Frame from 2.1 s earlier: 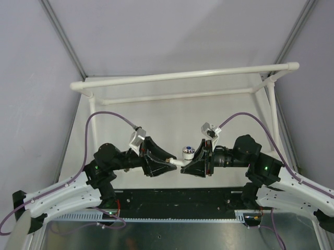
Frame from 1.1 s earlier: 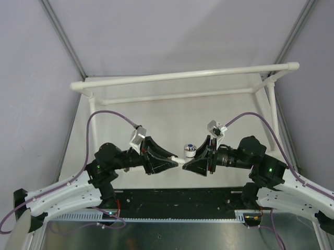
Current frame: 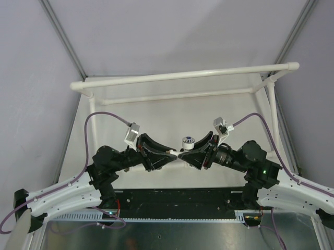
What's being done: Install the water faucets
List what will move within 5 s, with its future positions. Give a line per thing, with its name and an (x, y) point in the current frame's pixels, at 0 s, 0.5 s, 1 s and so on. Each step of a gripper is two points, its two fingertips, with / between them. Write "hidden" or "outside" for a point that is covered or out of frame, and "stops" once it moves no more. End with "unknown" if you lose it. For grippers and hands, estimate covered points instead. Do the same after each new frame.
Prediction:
white faucet with chrome knob: (187, 153) (188, 152) (189, 151) (189, 151) (187, 150) (186, 149) (185, 148) (184, 148) (188, 150) (201, 154) hidden
robot's left gripper: (176, 151)/(176, 155) (177, 150)/(177, 154) (178, 150)/(178, 154) (178, 150)/(178, 154) (174, 148)/(175, 153) (174, 147)/(174, 151) (174, 147)/(174, 151) (174, 146)/(174, 151) (172, 142)/(173, 156) (160, 147)/(170, 154) (155, 155)/(167, 160)
robot's right gripper: (179, 155)/(181, 150) (179, 153)/(181, 149) (181, 152)/(182, 148) (181, 152)/(183, 146) (181, 151)/(184, 144) (178, 151)/(181, 144) (175, 149)/(178, 143) (175, 148)/(177, 144) (182, 149)/(184, 145) (198, 154)/(202, 151) (194, 167)/(197, 162)

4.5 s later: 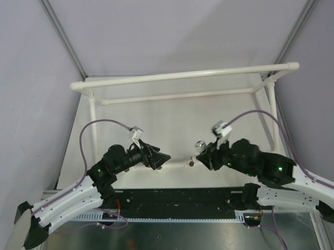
robot's left gripper: (160, 148)/(170, 155) (154, 156)/(167, 161) (154, 158)/(167, 163) (155, 157)/(167, 163) (156, 157)/(168, 162) (156, 158)/(168, 164) (156, 162)/(168, 167) (157, 162)/(168, 167) stops
robot's right gripper: (197, 156)/(201, 153) (193, 168)/(196, 162) (188, 167)/(190, 161) (190, 166)/(191, 160) (192, 164)/(194, 159) (191, 165)/(193, 160) (191, 167)/(191, 162) (192, 170)/(190, 165) stops

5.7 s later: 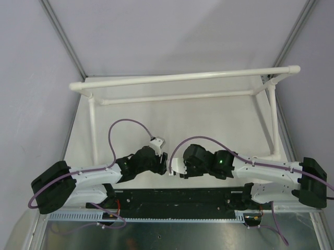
robot's right gripper: (189, 171)/(188, 166) (188, 171)/(188, 165) (187, 170)/(189, 165) (187, 170)/(189, 165) (186, 169)/(189, 165) (186, 169)/(190, 165) (186, 168)/(191, 165) (188, 167)/(193, 167) (188, 173)/(193, 173) (194, 166)/(199, 166) (189, 168)/(193, 164)

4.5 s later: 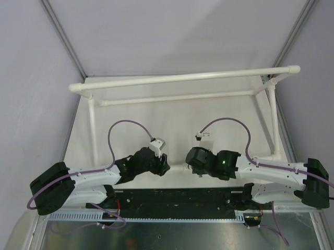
robot's right gripper: (194, 166)/(198, 166) (189, 168)/(192, 164) (191, 169)/(192, 164) (194, 169)/(193, 165) (190, 170)/(189, 166) (191, 170)/(190, 165) (191, 169)/(190, 165) (191, 170)/(189, 165) (190, 171)/(190, 166) stops

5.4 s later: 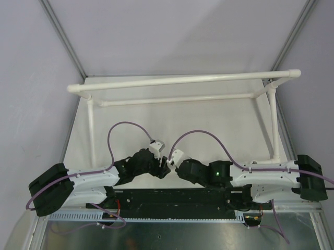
white faucet with chrome knob: hidden hidden hidden hidden hidden (190, 167) (199, 157) (189, 154) (190, 154) (191, 155) (194, 149)
robot's left gripper: (161, 164)/(170, 170) (161, 164)/(170, 170) (161, 164)/(170, 170) (160, 165)/(170, 171) (160, 165)/(170, 171) (160, 157)/(173, 165) (160, 138)/(168, 150) (175, 144)/(178, 160) (176, 144)/(177, 159) (179, 145)/(179, 158) (164, 132)/(171, 142)
robot's right gripper: (186, 173)/(189, 168) (186, 172)/(190, 169) (186, 171)/(191, 170) (185, 173)/(190, 174) (183, 179)/(187, 181) (186, 175)/(191, 174) (196, 162)/(199, 159) (184, 160)/(184, 156) (184, 162)/(184, 157) (185, 162)/(185, 158) (187, 154)/(189, 151)

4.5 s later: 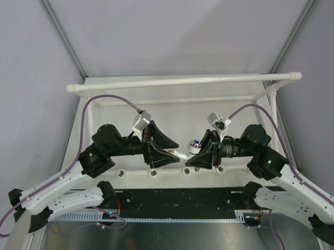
white faucet with chrome knob: (191, 155) (195, 149) (195, 153) (196, 153) hidden hidden hidden hidden hidden hidden (198, 156)
white pipe frame with sockets: (183, 125) (183, 125) (183, 125) (183, 125) (183, 125) (183, 125) (182, 118) (182, 107) (181, 95) (184, 89) (187, 88)
robot's left gripper: (179, 145)/(179, 158) (159, 130)/(168, 139) (147, 134)/(158, 137) (125, 128)/(139, 127) (79, 133)/(98, 122) (83, 138)/(100, 128) (82, 132)/(96, 125) (94, 129)/(98, 128) (79, 91)/(85, 90) (87, 91)/(92, 89) (89, 87)/(95, 85)
robot's right gripper: (185, 162)/(185, 158) (188, 153)/(189, 151) (186, 154)/(195, 153) (189, 149)/(206, 145) (180, 157)/(196, 149) (177, 165)/(192, 155) (176, 168)/(190, 157) (177, 169)/(191, 158) (181, 170)/(193, 155) (172, 154)/(181, 133) (170, 154)/(175, 136)

